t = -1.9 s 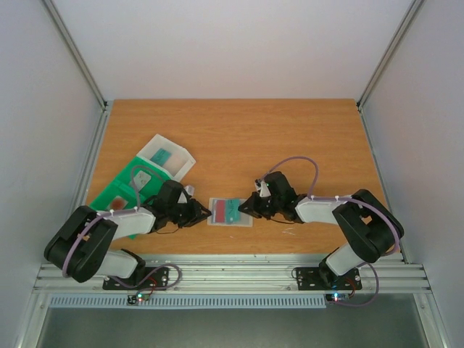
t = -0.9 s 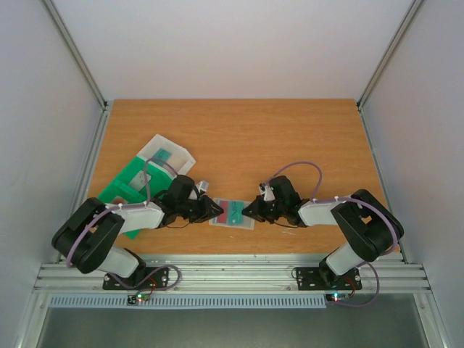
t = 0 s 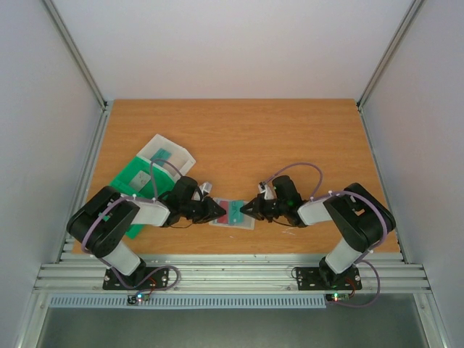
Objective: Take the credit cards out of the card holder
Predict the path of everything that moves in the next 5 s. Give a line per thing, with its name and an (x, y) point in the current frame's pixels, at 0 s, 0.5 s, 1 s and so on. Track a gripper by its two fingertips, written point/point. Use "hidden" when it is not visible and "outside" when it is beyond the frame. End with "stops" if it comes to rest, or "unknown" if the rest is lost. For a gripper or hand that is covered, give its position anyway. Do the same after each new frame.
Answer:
teal credit card: (236, 212) (242, 210) (240, 201) (235, 194) (235, 198) (235, 207) (233, 214) (233, 215) (231, 208) (229, 192) (226, 174)
robot's left gripper: (223, 214)/(225, 212) (221, 214)/(226, 211) (222, 201)/(227, 196) (227, 196)/(229, 192) (230, 193)/(230, 193) (231, 203)/(231, 203) (228, 212)/(228, 212) (229, 211)/(229, 211) (223, 203)/(227, 201) (213, 191)/(215, 188) (216, 188)/(217, 186)
robot's right gripper: (241, 209)/(242, 210) (249, 208)/(249, 208) (247, 199)/(247, 199) (241, 192)/(241, 192) (239, 194)/(241, 197) (242, 195)/(249, 197) (242, 204)/(248, 204) (239, 208)/(241, 208) (239, 202)/(239, 202) (237, 181)/(237, 181) (237, 170)/(237, 170)

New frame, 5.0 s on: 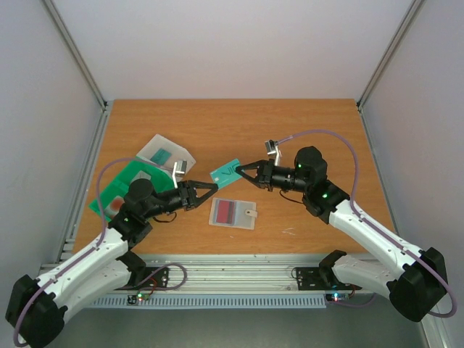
teal credit card: (226, 173) (226, 174) (219, 173) (202, 169) (171, 160) (160, 156) stops
robot's left gripper: (217, 188)/(217, 186) (218, 186)/(218, 186) (216, 186)/(216, 186) (198, 175)/(198, 175) (171, 168)/(171, 168) (161, 158)/(161, 158) (163, 152)/(163, 152) (161, 152)/(161, 152) (162, 153)/(162, 153) (161, 155)/(162, 154) (157, 156)/(159, 154)
robot's right gripper: (237, 170)/(237, 170) (236, 172)/(236, 172) (234, 174)/(239, 180) (241, 186)/(253, 191) (243, 190)/(256, 193) (244, 190)/(258, 193) (248, 188)/(263, 190) stops

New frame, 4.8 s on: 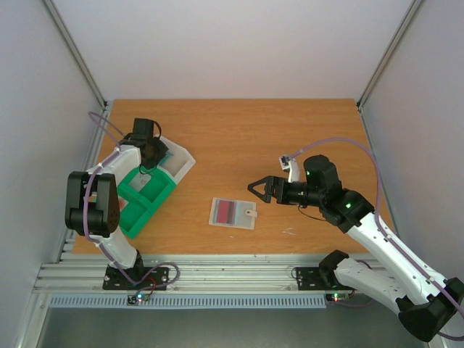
robot's left gripper: (159, 156)/(160, 154) (154, 156)/(157, 154) (148, 153)/(163, 141) (162, 170)/(177, 161) (187, 198)/(201, 193) (197, 210)/(208, 205) (201, 213)/(210, 207) (204, 212)/(212, 206) (208, 210)/(216, 204) stops
robot's right gripper: (249, 188)/(266, 190) (249, 187)/(266, 189) (254, 191)/(273, 195) (255, 196)/(268, 199) (248, 200)/(256, 204) (238, 210)/(243, 212) (232, 212)/(236, 214) (232, 215)/(232, 215) (233, 215)/(233, 216) (235, 218)/(237, 218) (233, 215)/(236, 216)

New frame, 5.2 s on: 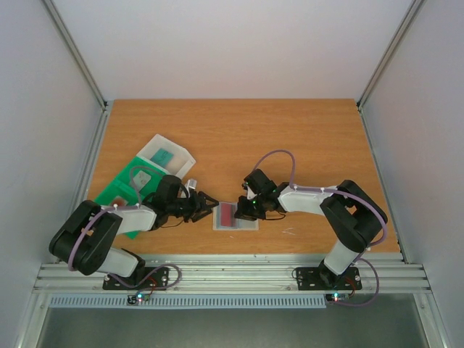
robot's left gripper: (212, 210)/(218, 203) (220, 214)/(227, 207) (219, 209)/(226, 202) (221, 209)/(229, 202) (221, 211)/(229, 204) (220, 210)/(228, 203) (219, 212)/(228, 205) (222, 210)/(230, 203) (228, 211)/(236, 204) (233, 210)/(240, 203) (240, 208)/(248, 202)
robot's right gripper: (236, 216)/(237, 216) (237, 216)/(237, 216) (237, 216)/(237, 216) (237, 216)/(237, 216) (237, 216)/(237, 216) (237, 216)/(237, 216) (237, 217)/(237, 217) (237, 217)/(237, 217) (237, 217)/(238, 217) (241, 212)/(244, 213) (257, 206)/(261, 207)

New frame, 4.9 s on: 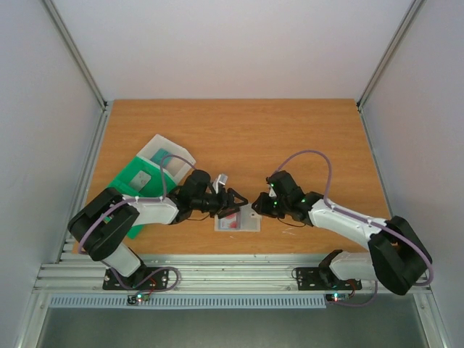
robot's left gripper: (239, 209)/(247, 202) (238, 209)/(246, 204) (232, 214)/(241, 209) (234, 213)/(241, 209) (236, 213)/(241, 209) (237, 212)/(240, 211) (238, 212)/(238, 212) (237, 212)/(237, 212) (237, 212)/(239, 211) (235, 211)/(235, 211) (228, 210)/(228, 210)
robot's right gripper: (253, 206)/(256, 207) (258, 207)/(262, 208) (251, 213)/(254, 214) (251, 216)/(253, 217) stops

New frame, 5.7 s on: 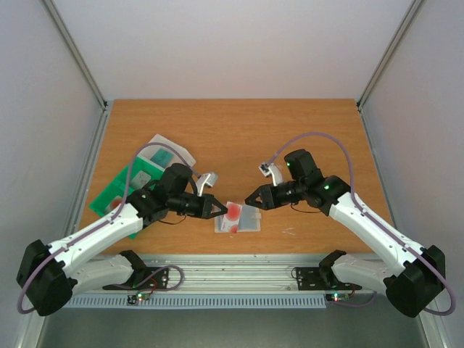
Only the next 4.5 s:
white card with red circles: (231, 217) (235, 224) (237, 225) (236, 222) (231, 204) (227, 188) (225, 178) (224, 179) (215, 181) (191, 182)
robot's left gripper: (226, 211)/(226, 211) (230, 217)/(230, 217) (232, 217)/(232, 217) (229, 213)/(233, 214) (209, 195)/(222, 193) (203, 195)/(213, 190) (211, 189)/(215, 184) (214, 185)/(214, 185) (207, 187)/(207, 187) (181, 185)/(181, 185)
robot's right gripper: (246, 201)/(251, 200) (240, 207)/(244, 206) (239, 210)/(240, 210) (238, 210)/(238, 210) (235, 196)/(235, 196) (237, 174)/(237, 174) (236, 168)/(236, 168) (234, 169)/(234, 169) (233, 170)/(237, 177) (234, 174)/(242, 185)

